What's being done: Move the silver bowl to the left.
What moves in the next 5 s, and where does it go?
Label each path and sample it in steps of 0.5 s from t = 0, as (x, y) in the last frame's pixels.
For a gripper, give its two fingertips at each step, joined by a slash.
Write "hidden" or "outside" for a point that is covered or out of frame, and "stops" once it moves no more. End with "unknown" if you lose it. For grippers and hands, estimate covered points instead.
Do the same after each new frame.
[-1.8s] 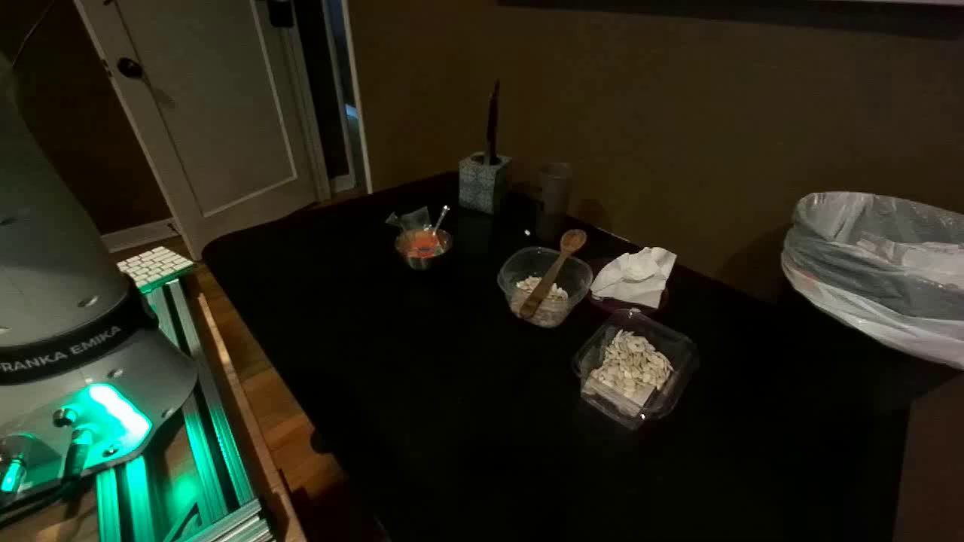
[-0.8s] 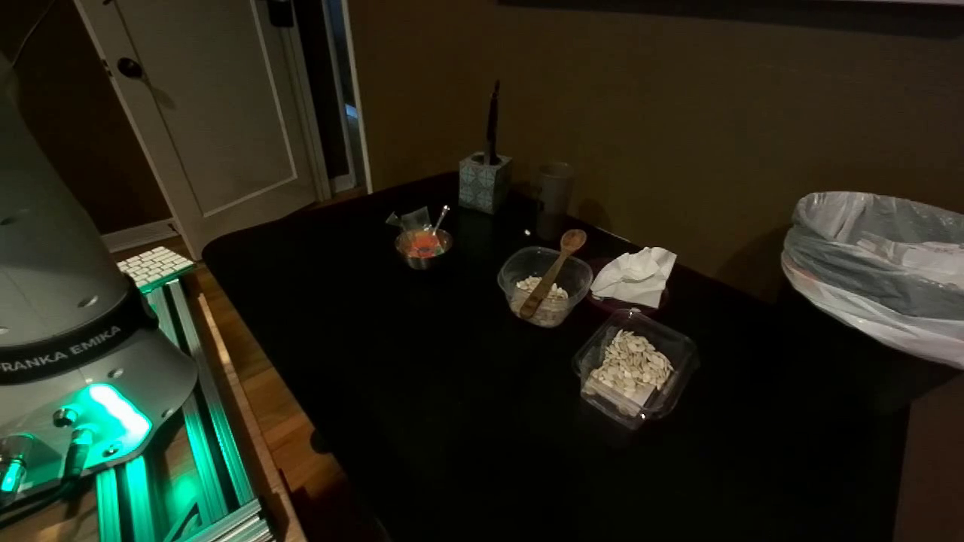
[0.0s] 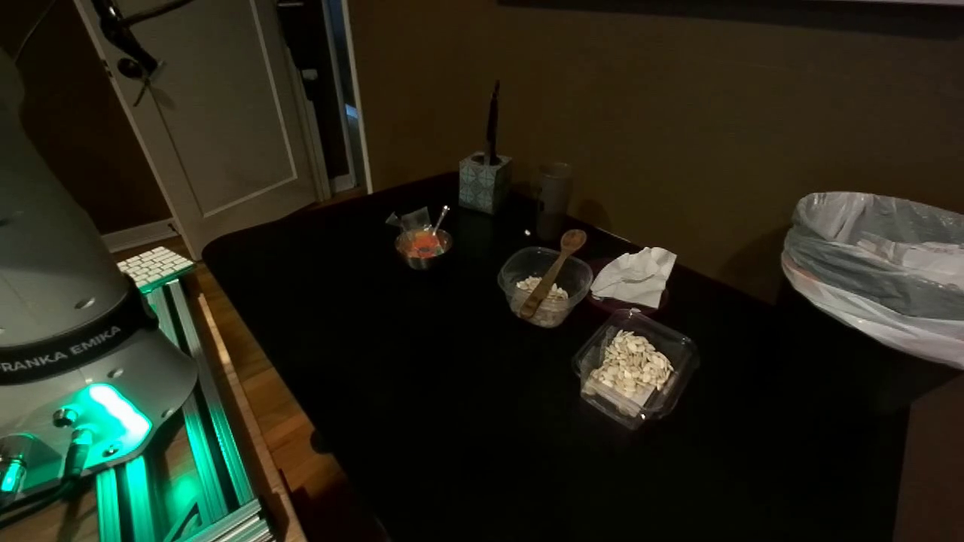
gripper: (321, 100)/(316, 83) (320, 121)/(318, 106) (335, 151)/(330, 130) (351, 206)/(348, 182) (361, 198)/(358, 173) (402, 227)/(400, 199) (418, 247)/(417, 219) (431, 257)/(424, 231) (430, 274)/(424, 252) (432, 273)/(430, 267) (432, 261)/(432, 260)

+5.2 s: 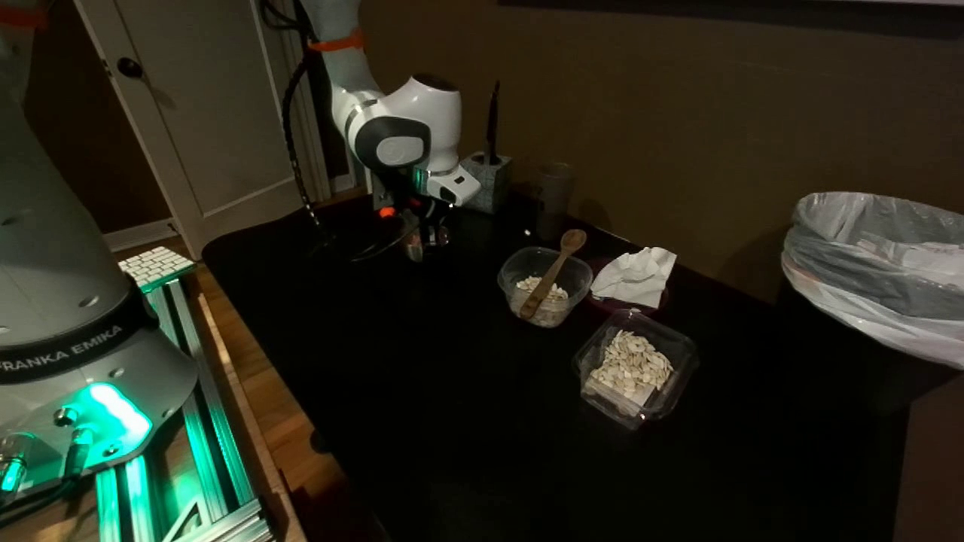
silver bowl with orange contents: (425, 239) (430, 231) (436, 220) (431, 210) (393, 205) (341, 207) (332, 200) (290, 195) (259, 201) (248, 220) (256, 224)
gripper: (427, 259)/(427, 258) (426, 251)/(426, 249) (431, 240)/(431, 238) (430, 232)/(430, 230) (394, 224)/(394, 223) (348, 225)/(347, 224) (350, 220)/(349, 218) (310, 204)/(309, 203) (284, 210)/(282, 209) (283, 226)/(281, 226) (288, 227)/(286, 227)

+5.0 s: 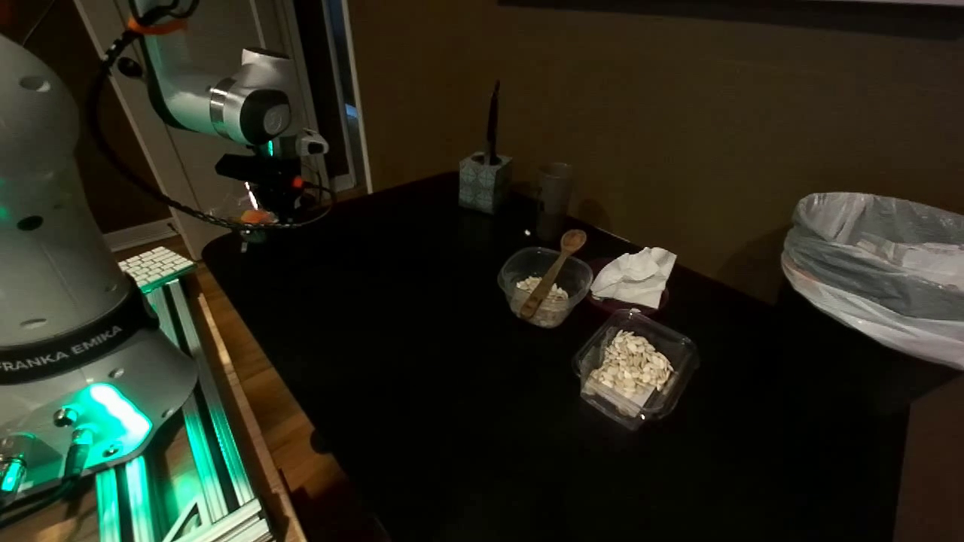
gripper: (288, 227)/(286, 227) (292, 231)/(291, 231) (296, 231)/(286, 229) (310, 229)/(280, 222) (312, 230)/(293, 225) (302, 229)/(301, 228) (301, 228)/(300, 228) (298, 233)/(286, 230) (307, 234)/(272, 224) stops

